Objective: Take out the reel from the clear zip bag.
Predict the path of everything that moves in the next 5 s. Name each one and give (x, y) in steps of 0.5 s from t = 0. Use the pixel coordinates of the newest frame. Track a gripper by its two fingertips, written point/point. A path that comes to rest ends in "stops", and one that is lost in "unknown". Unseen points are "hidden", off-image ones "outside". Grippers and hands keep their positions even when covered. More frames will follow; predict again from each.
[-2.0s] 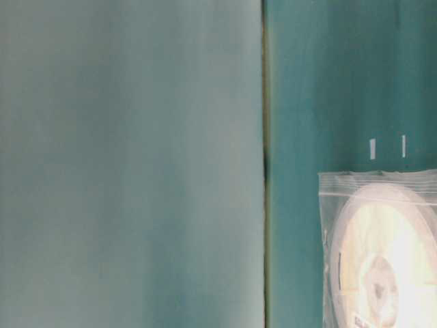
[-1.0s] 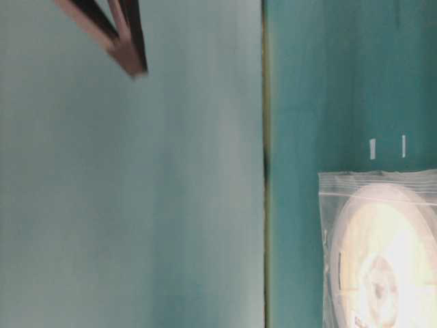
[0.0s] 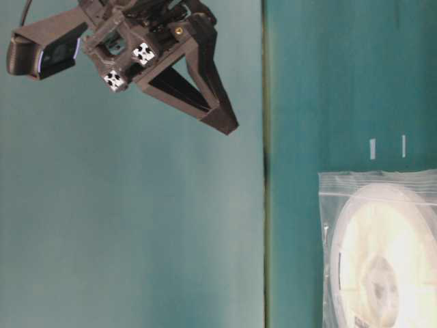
black robot gripper: (231, 132)/(236, 126) (246, 125)/(251, 120) (249, 124)/(254, 118) (251, 122)/(256, 116) (253, 121)/(257, 115) (254, 121)/(259, 114) (278, 105)/(283, 99) (359, 118)/(361, 93) (371, 177)/(373, 151) (363, 198)/(367, 173) (356, 208)/(367, 180)

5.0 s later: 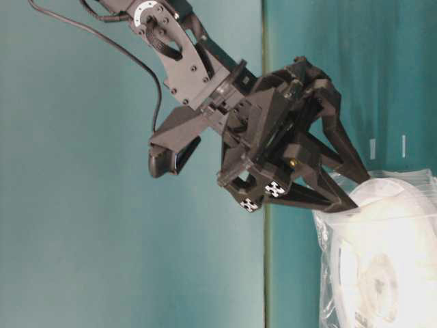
white plastic component reel: (382, 282) (382, 284) (383, 287) (387, 291) (391, 293) (391, 291) (392, 283) (392, 250) (391, 218) (390, 183) (393, 131)
black robot gripper: (356, 208)/(367, 180) (366, 207)/(376, 178) (362, 220)/(371, 185) (369, 215)/(374, 191) (374, 211)/(377, 195) (374, 205)/(375, 191) (373, 195)/(374, 181) (371, 161)/(372, 147) (369, 128)/(371, 114) (373, 92)/(374, 78) (374, 44)/(375, 28)

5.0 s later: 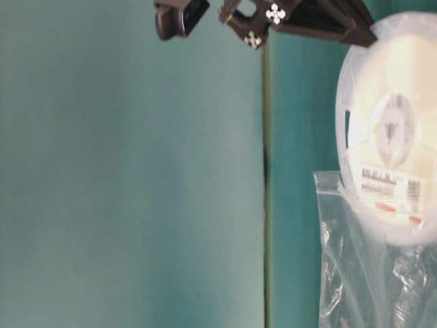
white plastic component reel: (393, 130) (387, 92) (387, 70) (387, 50) (388, 43) stops
black robot gripper: (374, 42)/(375, 27) (366, 10)/(367, 0) outside outside outside outside outside outside outside outside (247, 3)/(252, 1)

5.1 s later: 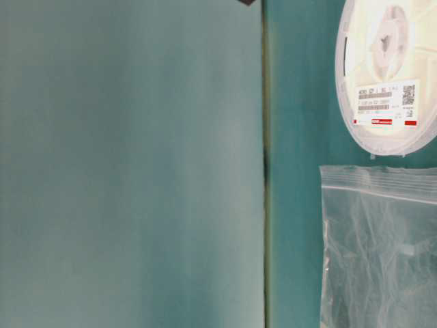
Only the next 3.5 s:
black robot gripper: (247, 3)/(252, 1) (179, 5)/(199, 6) (150, 6)/(164, 6) (120, 7)/(129, 6) (114, 6)/(122, 5) stops

